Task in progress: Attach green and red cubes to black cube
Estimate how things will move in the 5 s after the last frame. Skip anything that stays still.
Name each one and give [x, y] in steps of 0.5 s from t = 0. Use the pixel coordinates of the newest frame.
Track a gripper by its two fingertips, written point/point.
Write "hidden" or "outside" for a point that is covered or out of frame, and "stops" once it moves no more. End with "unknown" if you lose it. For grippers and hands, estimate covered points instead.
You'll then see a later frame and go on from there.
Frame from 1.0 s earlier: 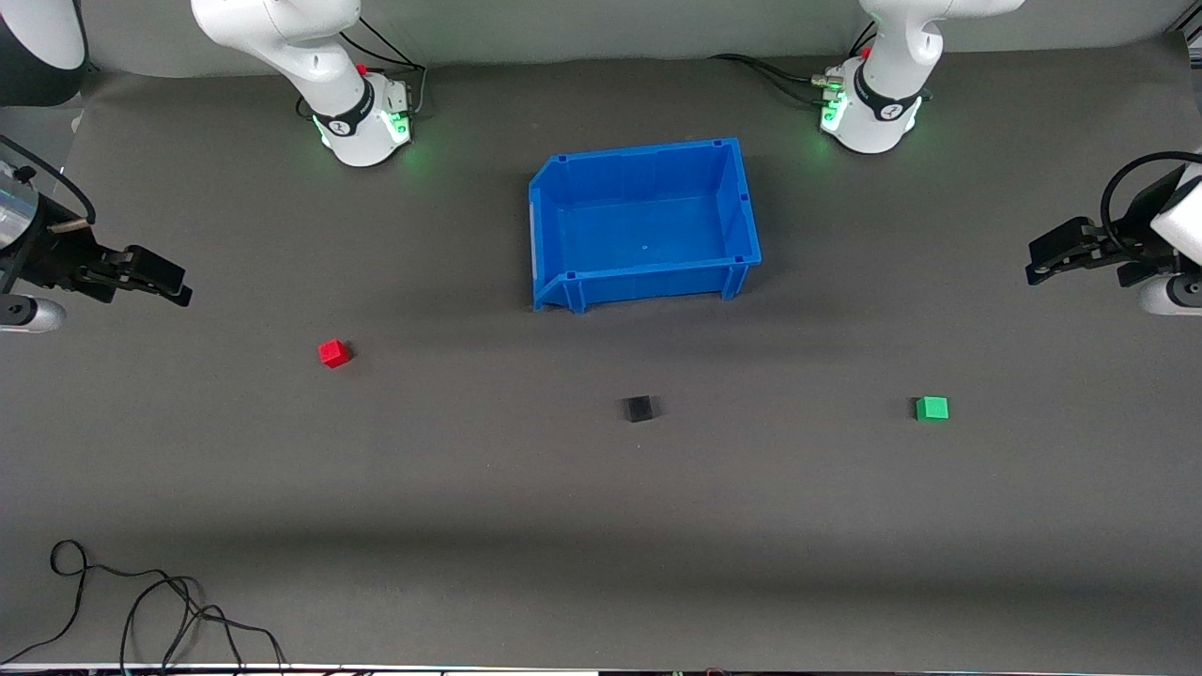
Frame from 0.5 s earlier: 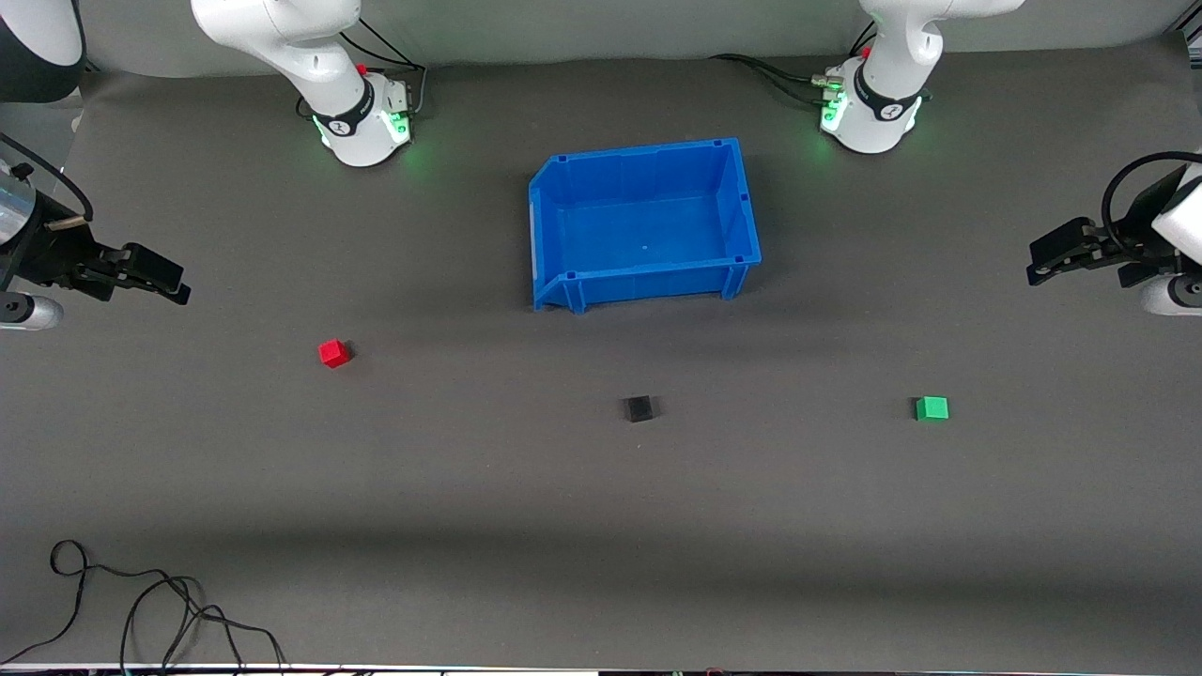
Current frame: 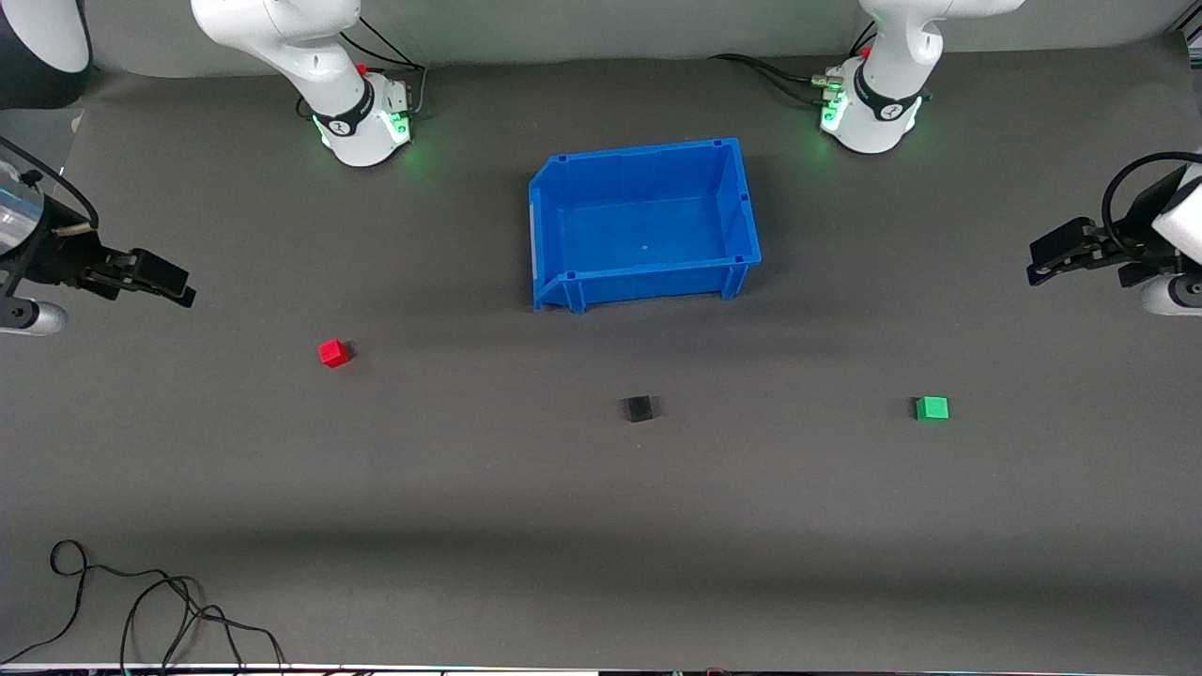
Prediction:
red cube: [334, 353] [334, 353] [334, 353] [334, 353] [334, 353] [334, 353] [334, 353] [334, 353] [333, 347] [367, 358] [434, 373]
green cube: [932, 407] [932, 407] [932, 407] [932, 407] [932, 407] [932, 407] [932, 407] [932, 407] [930, 406] [931, 419] [874, 422]
robot's left gripper: [1034, 277]/[1119, 279] [1033, 278]/[1117, 280] [1046, 301]/[1121, 283] [1070, 339]/[1103, 291] [1029, 394]/[1040, 336] [978, 423]/[977, 367] [958, 442]/[951, 389] [943, 436]/[934, 387] [932, 426]/[927, 390] [934, 429]/[930, 409] [860, 444]/[859, 423]
robot's right gripper: [123, 294]/[191, 301] [180, 313]/[240, 331] [260, 355]/[307, 378] [283, 353]/[324, 380] [304, 362]/[329, 395] [318, 344]/[339, 378] [321, 337]/[341, 368] [313, 337]/[331, 366] [317, 343]/[328, 360] [346, 348]/[357, 368] [443, 379]/[449, 401]

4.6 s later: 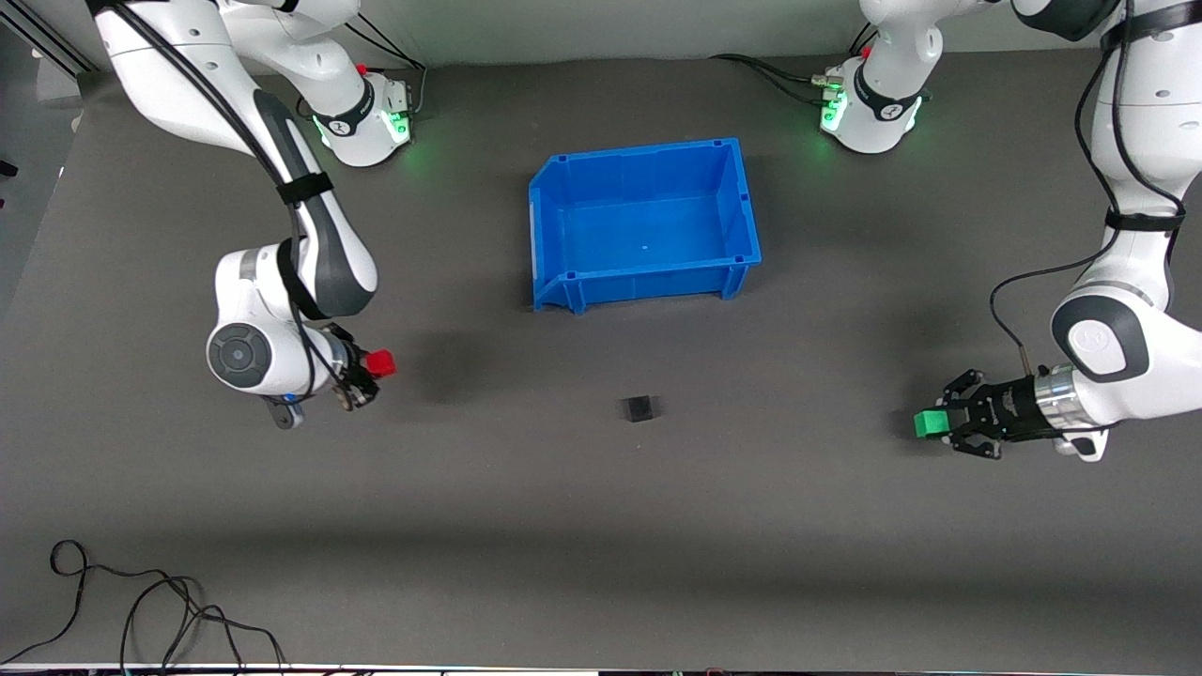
red cube: [379, 362] [456, 378] [533, 394] [610, 409] stops
green cube: [932, 424] [850, 421] [768, 417] [686, 413] [664, 404] [654, 404] stops
robot's left gripper: [928, 437]/[924, 417] [830, 446]/[830, 425] [736, 445]/[734, 424] [683, 427]/[680, 407] [661, 416]/[658, 397] [649, 417]/[646, 398] [671, 445]/[661, 397] [796, 460]/[797, 405] [929, 404]/[956, 356] [1009, 343]/[1064, 314] [1028, 306]/[1108, 305]
robot's right gripper: [367, 358]/[377, 378] [479, 390]/[483, 413] [576, 410]/[577, 432] [602, 398]/[604, 420] [602, 398]/[604, 420] [601, 394]/[604, 423] [593, 392]/[600, 441] [507, 407]/[529, 458] [417, 369]/[450, 414] [329, 317]/[380, 346] [240, 310]/[302, 323]

